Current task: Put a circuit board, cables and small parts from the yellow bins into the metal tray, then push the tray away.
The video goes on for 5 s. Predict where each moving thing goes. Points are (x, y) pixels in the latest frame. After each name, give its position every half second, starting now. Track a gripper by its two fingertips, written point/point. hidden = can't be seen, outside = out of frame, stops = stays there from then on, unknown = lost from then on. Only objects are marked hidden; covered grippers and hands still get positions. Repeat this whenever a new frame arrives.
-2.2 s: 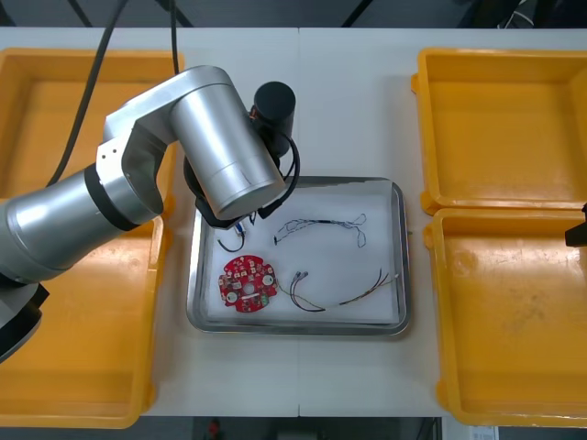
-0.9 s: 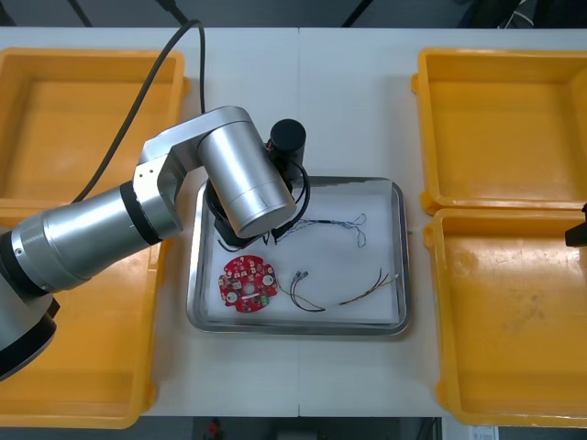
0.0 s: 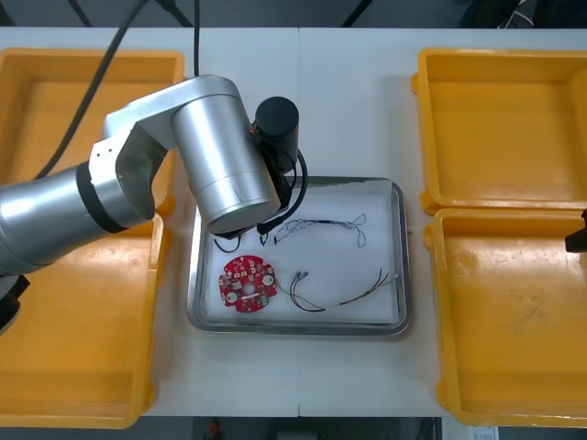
small silver part with black wire: (258, 224) (258, 224) (258, 224) (258, 224) (258, 224) (258, 224) (258, 224) (258, 224) (258, 223) (258, 214) (269, 181)
metal tray: (299, 255) (299, 255) (299, 255) (299, 255) (299, 255) (299, 255) (299, 255) (299, 255) (299, 254) (299, 245) (311, 209)
robot's left gripper: (270, 209)/(244, 223) (187, 205)/(153, 218) (104, 184)/(64, 186) (40, 201)/(0, 201) (30, 221)/outside (37, 241)/(1, 243) stops
robot's right gripper: (566, 246)/outside (543, 259)/(577, 261) (483, 271)/(514, 262) (419, 287)/(445, 268) (347, 308)/(360, 277) (310, 331)/(312, 298) (300, 347)/(301, 315) (297, 344)/(297, 312) (296, 333)/(296, 324) (296, 323)/(297, 314) (307, 282)/(307, 274)

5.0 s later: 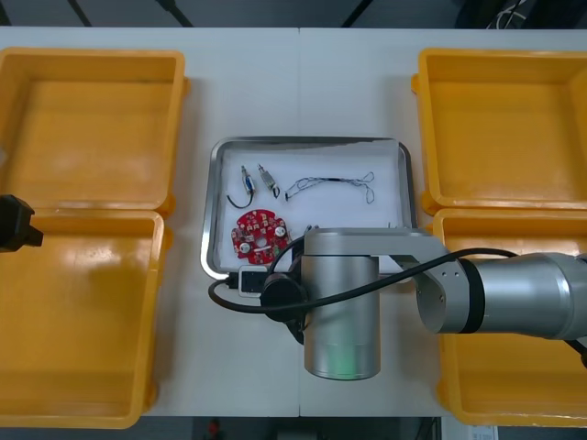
small silver part with black wire: (269, 181) (267, 141) (265, 101) (263, 72) (265, 59) stops
metal tray: (311, 209) (305, 167) (299, 125) (296, 94) (296, 82) stops
robot's right gripper: (307, 282)/(307, 274) (297, 244)/(297, 236) (288, 193)/(289, 185) (285, 154)/(286, 147) (290, 133)/(290, 126) (286, 139)/(287, 121) (284, 148)/(286, 119) (294, 166)/(299, 134) (366, 162)/(383, 131) (464, 168)/(494, 152) (566, 186)/outside

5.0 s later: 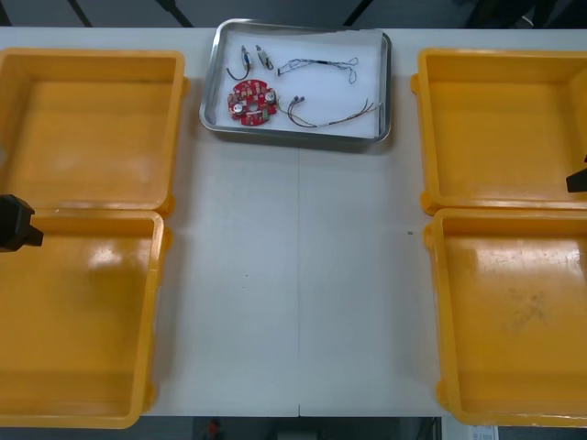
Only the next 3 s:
robot's right gripper: (566, 186)/outside (583, 210)/outside (567, 227)/outside (561, 232)/outside stops

